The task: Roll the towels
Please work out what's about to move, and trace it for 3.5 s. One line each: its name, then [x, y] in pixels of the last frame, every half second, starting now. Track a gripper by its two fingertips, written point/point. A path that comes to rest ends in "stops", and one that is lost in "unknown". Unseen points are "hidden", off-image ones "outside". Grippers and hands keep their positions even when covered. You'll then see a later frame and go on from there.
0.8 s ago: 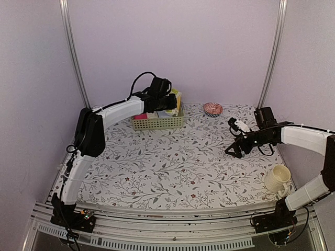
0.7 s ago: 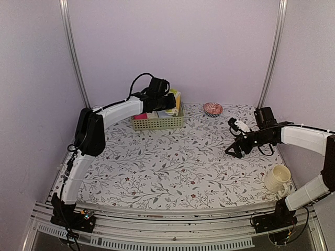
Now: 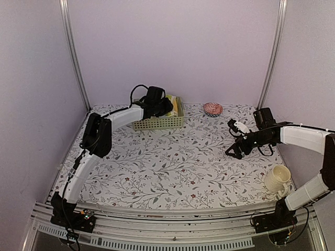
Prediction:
robot's left gripper: [168, 107]/[171, 106] [170, 111]/[173, 108] [168, 111]/[174, 107] [167, 110]/[173, 106] [159, 95]/[168, 92] [131, 86]/[143, 89] [111, 94]/[128, 100] [103, 90]/[124, 96]
robot's right gripper: [226, 153]/[235, 142] [226, 154]/[235, 143] [226, 153]/[235, 142] [226, 153]/[235, 142] [236, 130]/[248, 122] [254, 90]/[268, 88] [260, 89]/[275, 90] [260, 91]/[274, 92]

